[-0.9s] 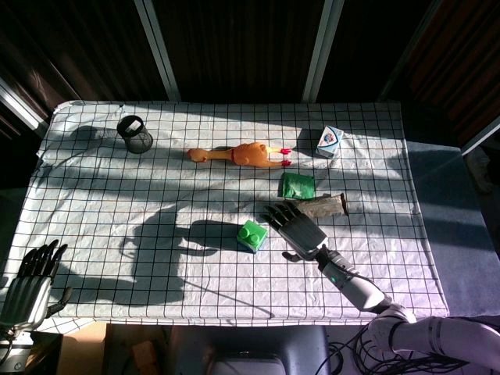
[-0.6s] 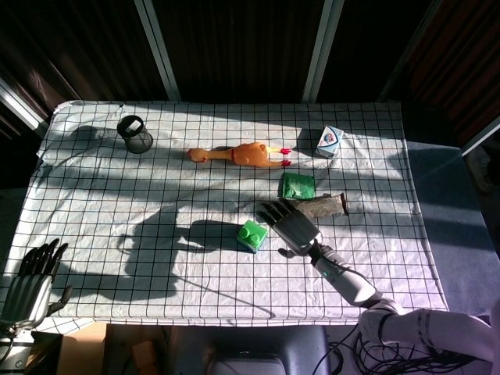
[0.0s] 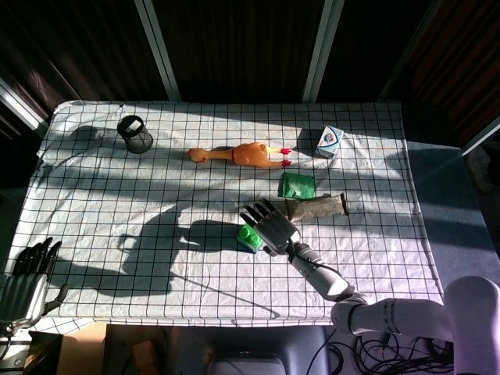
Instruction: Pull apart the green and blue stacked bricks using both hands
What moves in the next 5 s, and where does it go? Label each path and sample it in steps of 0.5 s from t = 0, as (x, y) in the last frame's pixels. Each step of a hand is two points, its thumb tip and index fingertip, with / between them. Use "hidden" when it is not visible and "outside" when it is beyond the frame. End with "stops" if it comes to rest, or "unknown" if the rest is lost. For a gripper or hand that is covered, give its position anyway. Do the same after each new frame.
green toy brick: (252, 234) (250, 235) (248, 235) (241, 228) (230, 224) (211, 225) (195, 228) (189, 227) stops
blue toy brick: (252, 241) (250, 241) (248, 241) (234, 235) (218, 230) (197, 231) (180, 233) (175, 231) stops
left robot hand: (66, 285)/(61, 242) (66, 286)/(60, 243) (67, 288)/(62, 244) (91, 283)/(82, 238) (130, 270)/(121, 227) (163, 260)/(156, 221) (176, 253)/(169, 216) (178, 246)/(171, 213) stops
right robot hand: (264, 248)/(241, 214) (257, 248)/(238, 220) (255, 248)/(238, 223) (246, 242)/(231, 214) (233, 239)/(221, 207) (213, 240)/(202, 207) (196, 243)/(186, 210) (190, 243)/(181, 210) stops

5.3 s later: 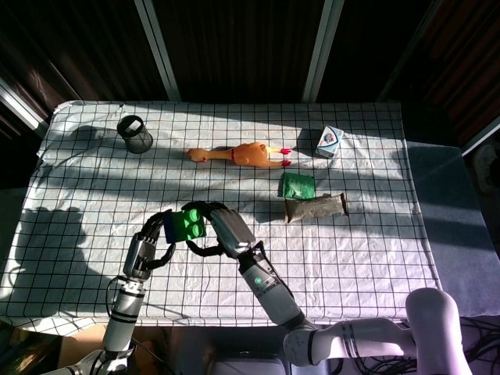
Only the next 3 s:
green toy brick: (189, 224) (193, 220) (219, 206) (253, 212) (266, 236) (270, 242) (270, 242)
blue toy brick: (176, 227) (174, 223) (146, 220) (126, 231) (142, 249) (156, 255) (155, 254)
left robot hand: (173, 244)/(171, 212) (167, 238)/(162, 219) (137, 235)/(131, 218) (118, 245)/(113, 230) (134, 262)/(133, 245) (138, 268)/(136, 237) (127, 268)/(117, 225)
right robot hand: (187, 240)/(182, 209) (191, 236)/(186, 204) (217, 222)/(213, 191) (252, 226)/(247, 198) (269, 249)/(260, 220) (284, 251)/(274, 214) (295, 245)/(287, 203)

